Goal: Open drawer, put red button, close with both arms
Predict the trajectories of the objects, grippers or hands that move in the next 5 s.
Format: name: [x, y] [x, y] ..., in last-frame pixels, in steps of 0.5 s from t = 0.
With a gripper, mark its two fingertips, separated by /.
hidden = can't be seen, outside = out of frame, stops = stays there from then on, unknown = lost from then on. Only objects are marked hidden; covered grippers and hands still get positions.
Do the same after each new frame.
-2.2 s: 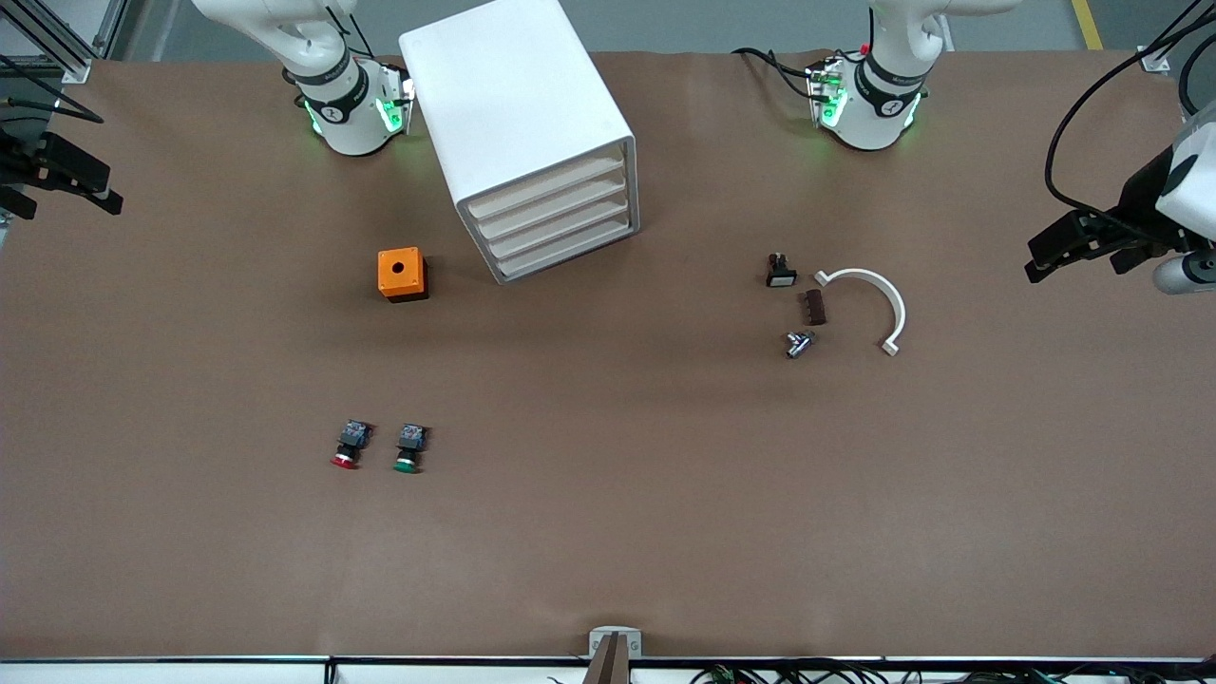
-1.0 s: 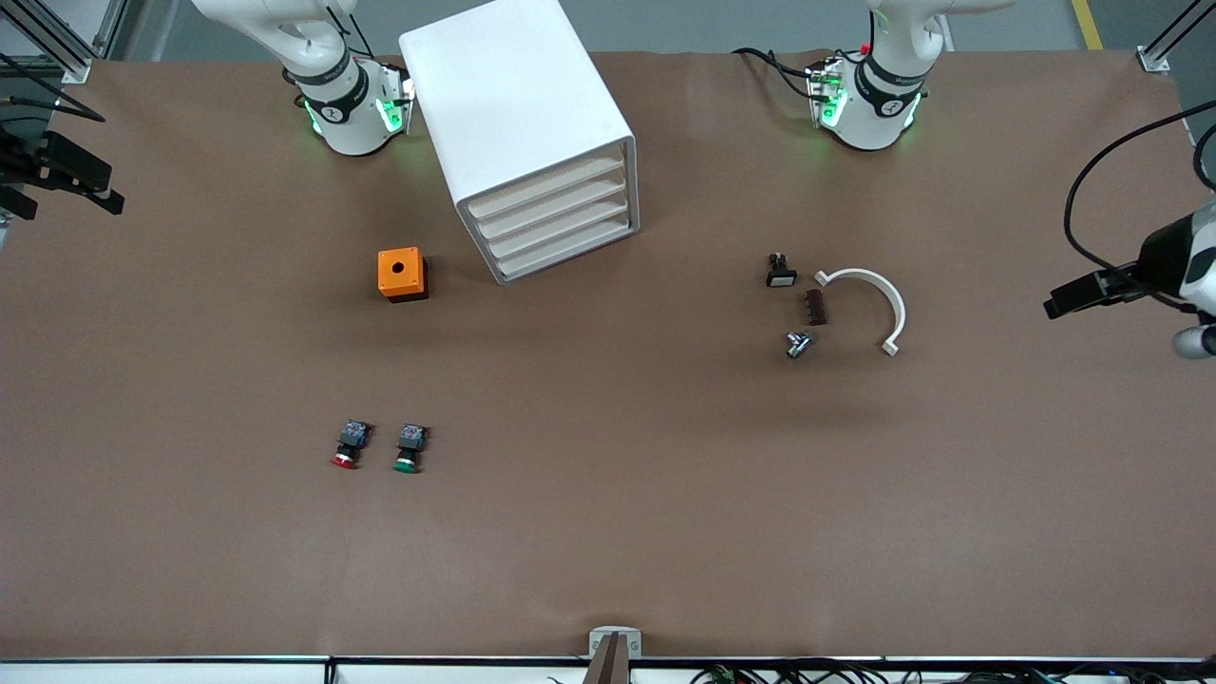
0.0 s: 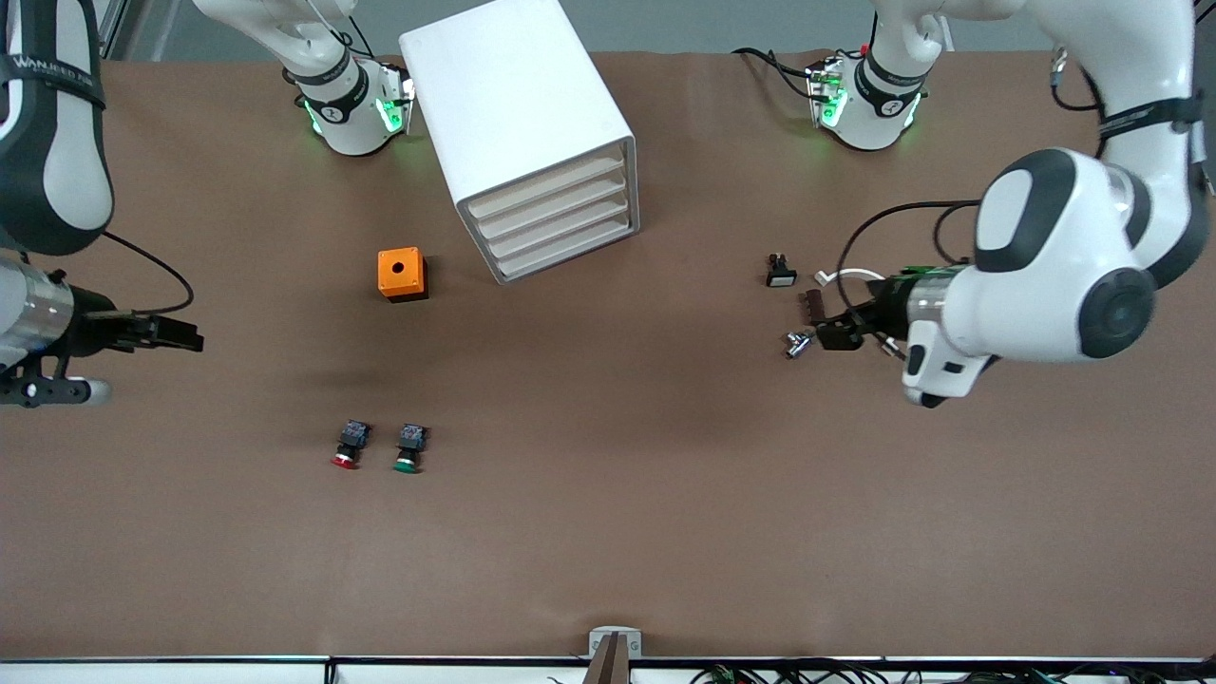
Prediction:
red push button: [352, 445] [352, 445] [352, 445] [352, 445] [352, 445] [351, 443] [348, 430] [344, 416] [406, 377] [477, 332] [547, 286]
white drawer: [528, 160] [528, 160] [528, 160] [528, 160] [528, 160] [528, 160] [529, 161] [530, 163] [541, 187] [553, 210] [563, 230]
robot's left gripper: [818, 325]/[868, 290] [700, 316]/[731, 266] [637, 290]/[650, 239] [620, 274]/[620, 235] [599, 234]/[598, 209] [590, 202]/[589, 185] [590, 180]/[589, 174] [592, 181]/[591, 178] [606, 213]/[605, 208] [624, 254]/[624, 249] [625, 275]/[628, 253]
robot's right gripper: [135, 345]/[198, 344] [229, 395]/[284, 402] [304, 413]/[352, 426] [322, 428]/[368, 443] [325, 428]/[370, 443] [338, 432]/[365, 441] [342, 429]/[361, 436] [339, 405]/[358, 417] [407, 359]/[425, 374] [492, 314]/[507, 332] [554, 270]/[568, 289]

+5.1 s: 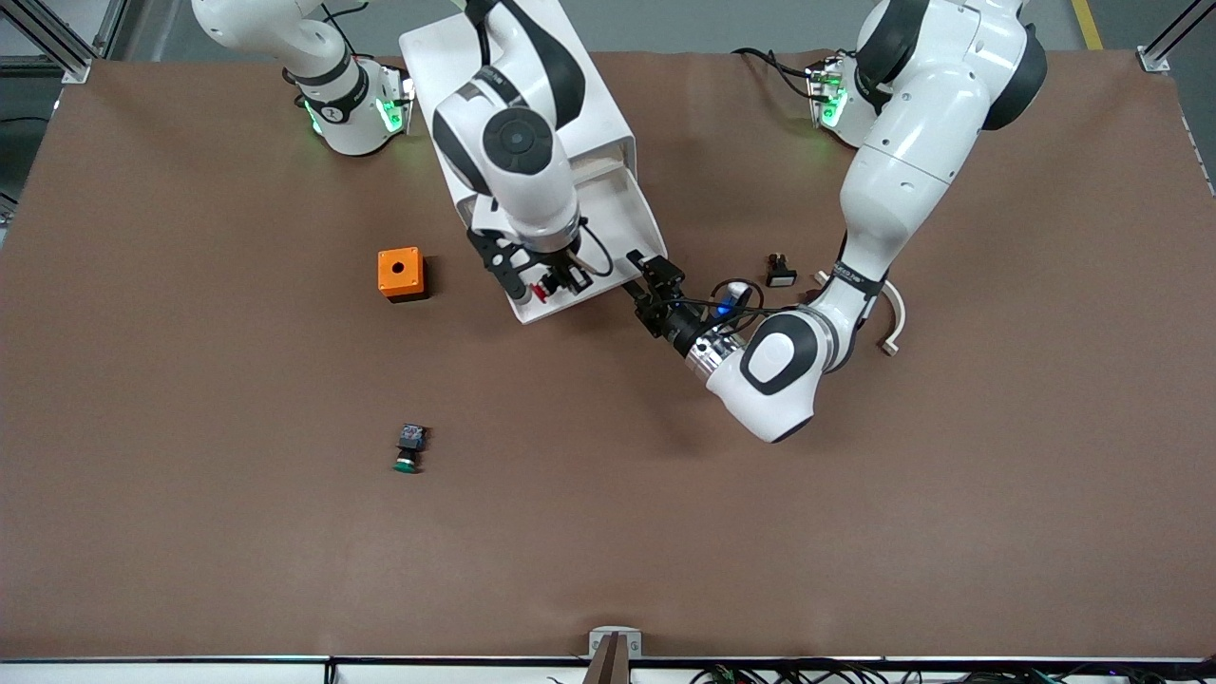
red push button: [555, 281] [584, 253] [600, 239] [598, 242] [597, 246] [597, 247] [597, 247] hidden hidden hidden hidden
white drawer: [564, 232] [564, 232] [564, 232] [564, 232] [564, 232] [564, 232] [564, 232] [564, 232] [547, 198] [534, 172] [528, 160]
robot's left gripper: [624, 279]/[629, 253] [628, 318]/[652, 272] [637, 350]/[671, 306] [630, 391]/[673, 358] [612, 390]/[663, 368] [610, 388]/[662, 367] [586, 355]/[636, 335] [559, 321]/[609, 301] [535, 286]/[584, 268] [514, 247]/[562, 229] [513, 242]/[558, 221]
robot's right gripper: [561, 266]/[574, 284] [602, 230]/[614, 249] [602, 230]/[614, 248] [593, 229]/[614, 262] [540, 242]/[579, 284] [375, 296]/[434, 320] [200, 324]/[268, 331] [128, 318]/[196, 319] [105, 304]/[177, 304] [83, 305]/[159, 305] [63, 288]/[142, 290]

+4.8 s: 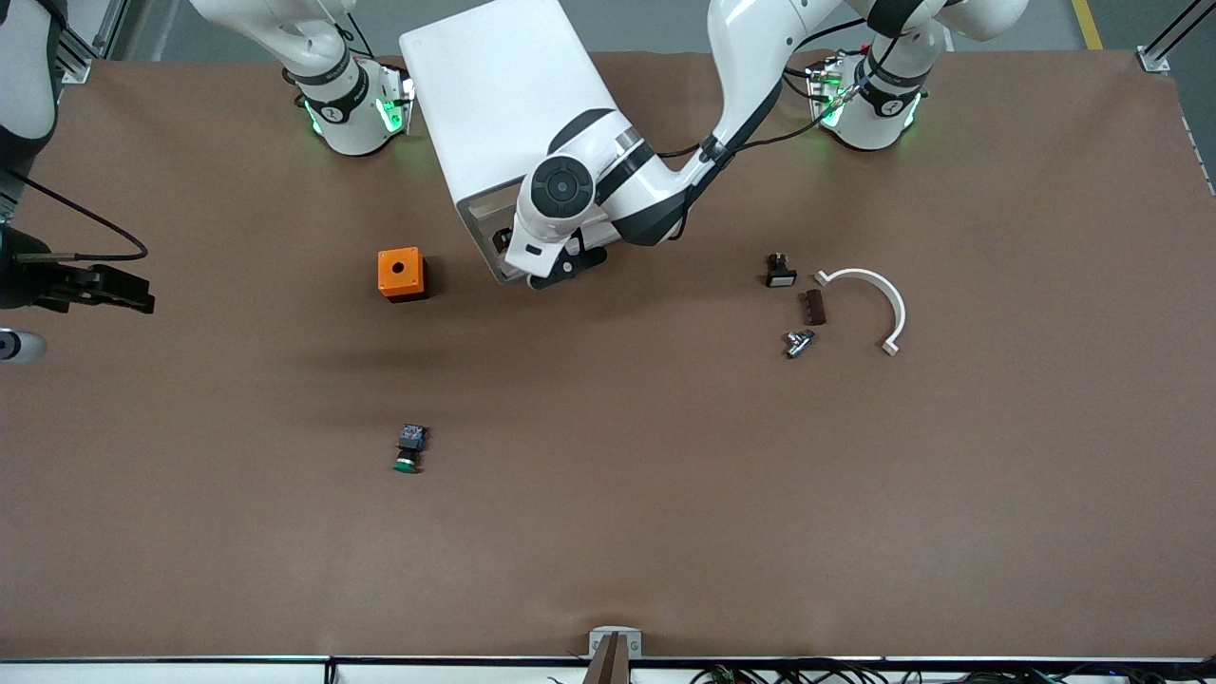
robot's left gripper: [511, 241]/[558, 221] [516, 255]/[562, 233] [572, 332]/[618, 299] [759, 333]/[817, 303] [967, 319]/[1033, 304] [1023, 315]/[1089, 310] [1000, 314]/[1065, 309] [1018, 314]/[1086, 309] [1059, 279]/[1134, 274] [1056, 277]/[1129, 273] [1044, 277]/[1122, 276]
robot's right gripper: [69, 304]/[147, 305] [53, 273]/[132, 276] [38, 246]/[115, 246] [41, 236]/[117, 236] [26, 220]/[102, 222] stops

